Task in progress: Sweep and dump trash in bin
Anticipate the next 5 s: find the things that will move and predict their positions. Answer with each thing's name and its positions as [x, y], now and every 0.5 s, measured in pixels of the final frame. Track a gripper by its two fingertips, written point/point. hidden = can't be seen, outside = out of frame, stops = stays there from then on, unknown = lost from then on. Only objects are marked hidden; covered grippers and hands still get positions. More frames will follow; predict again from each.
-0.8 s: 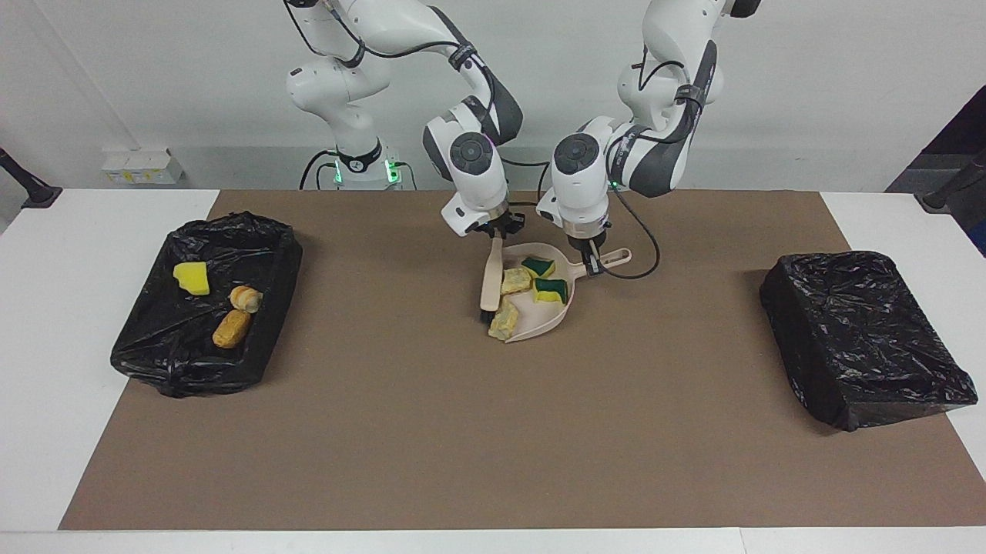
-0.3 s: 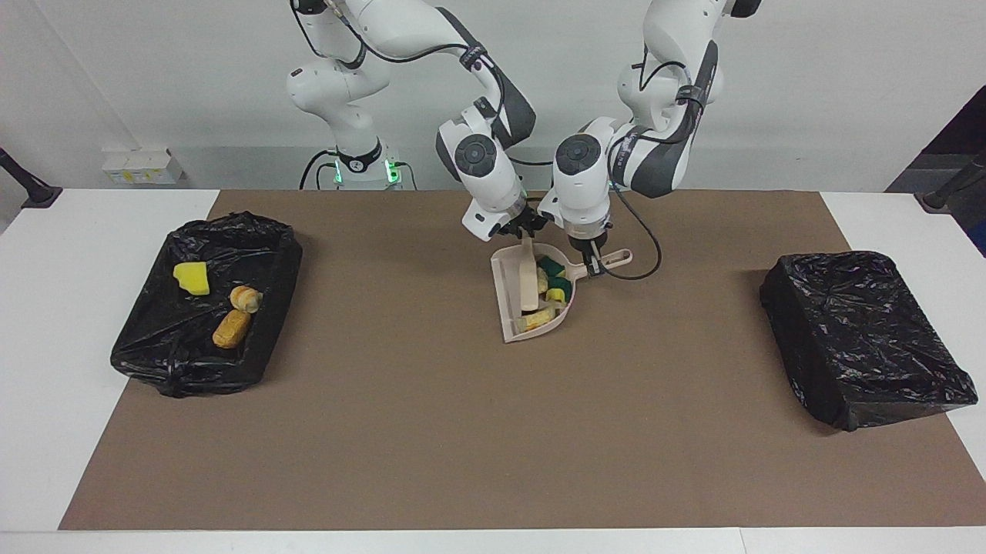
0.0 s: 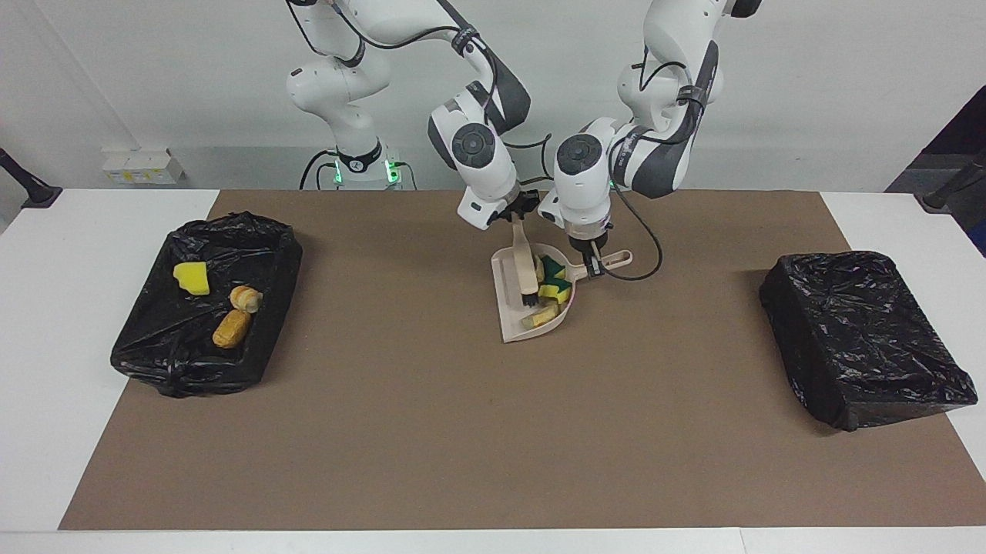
beige dustpan: [544, 289] [542, 297] [558, 294] [633, 279] [738, 285] [854, 286] [915, 301] [932, 304] [955, 281] [942, 266] [859, 280]
beige hand brush with black bristles: [524, 259] [479, 248] [451, 254] [456, 253] [507, 229] [530, 216] stops
yellow and green sponge: [550, 269] [544, 277] [563, 277] [634, 263] [738, 268] [847, 266] [908, 278] [904, 284] [893, 287] [878, 276] hidden
yellow and green sponge: [555, 289] [549, 298] [566, 299] [646, 285] [759, 286] [876, 282] [936, 298] [923, 307] [916, 309] [906, 322] [900, 325]
pale yellow crumpled scrap: [533, 271] [511, 277] [526, 274] [599, 256] [701, 262] [807, 265] [862, 278] [864, 291] stops
pale yellow crumpled scrap: [542, 315] [538, 323] [555, 322] [631, 308] [754, 312] [882, 311] [936, 327] [913, 337] [906, 343] [909, 349] [910, 351]
robot's left gripper: [590, 267]/[594, 278] [587, 275]/[590, 286] [604, 276]/[608, 287] [687, 263]/[693, 274] [797, 260]/[807, 272] [916, 251]/[931, 262] outside outside outside outside [937, 248]/[945, 263]
robot's right gripper: [510, 220]/[521, 217] [465, 206]/[476, 205] [439, 209]/[450, 207] [441, 211]/[453, 209] [494, 194]/[504, 193] [519, 186]/[529, 185] [522, 190]/[532, 189] [503, 195]/[540, 193] [437, 237]/[478, 232] [362, 258]/[407, 251] [283, 264]/[333, 257]

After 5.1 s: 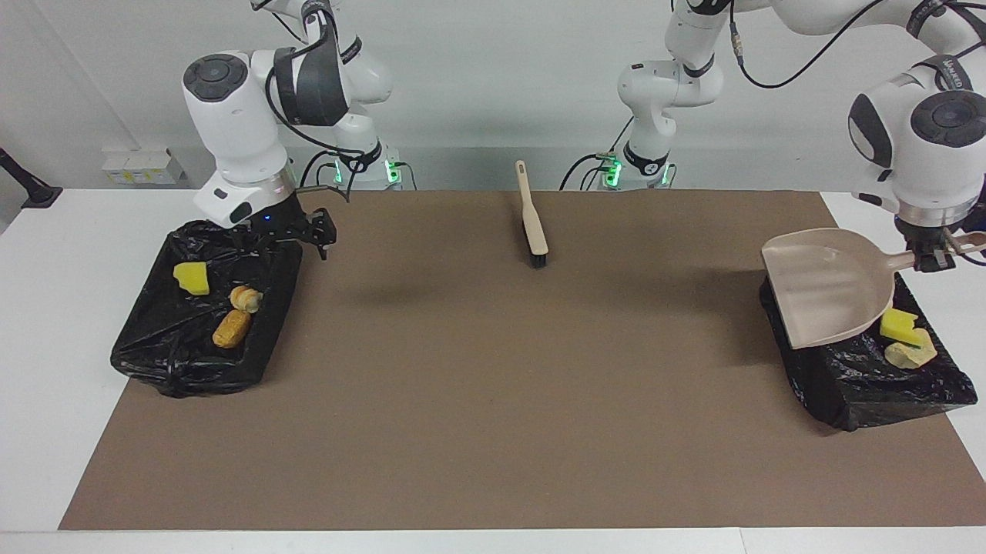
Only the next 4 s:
beige dustpan: [843, 283] [708, 310] [611, 333] [560, 336] [541, 331] stops
robot's left gripper: [913, 252]/[921, 266] [758, 268]/[769, 280] [643, 275]/[656, 282] [561, 280]/[575, 283] [535, 277]/[549, 278] [527, 279]/[545, 281] [566, 276]/[609, 278] [688, 245]/[741, 252] [739, 194]/[795, 201]
robot's right gripper: [271, 262]/[323, 257] [232, 239]/[287, 238] [208, 214]/[266, 214] [201, 200]/[258, 201] [211, 200]/[268, 202] [220, 201]/[275, 202] [229, 201]/[283, 202] stops

